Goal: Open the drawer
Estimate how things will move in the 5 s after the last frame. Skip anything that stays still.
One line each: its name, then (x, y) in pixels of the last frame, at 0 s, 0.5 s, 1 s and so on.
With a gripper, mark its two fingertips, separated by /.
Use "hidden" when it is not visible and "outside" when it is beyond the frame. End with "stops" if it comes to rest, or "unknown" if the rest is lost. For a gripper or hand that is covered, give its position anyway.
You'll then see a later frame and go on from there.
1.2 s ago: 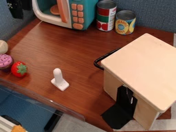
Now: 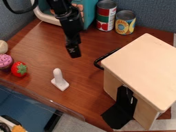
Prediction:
wooden drawer with red front: (138, 75) (138, 75) (138, 75) (137, 74) (131, 70) (125, 66) (119, 62) (116, 59) (114, 58) (112, 57) (111, 56)
black robot gripper: (76, 57)/(78, 44) (87, 59)/(87, 49) (98, 62)/(97, 54) (105, 62)/(103, 58) (99, 57)/(97, 53) (94, 53)/(91, 49) (90, 49)/(87, 45) (87, 46)/(84, 42) (85, 44)/(83, 41) (83, 42)/(81, 39) (81, 39)/(79, 36)

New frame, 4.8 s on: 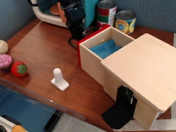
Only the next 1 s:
black robot gripper: (82, 42)/(79, 39) (80, 35)/(78, 32) (68, 33)/(71, 24)

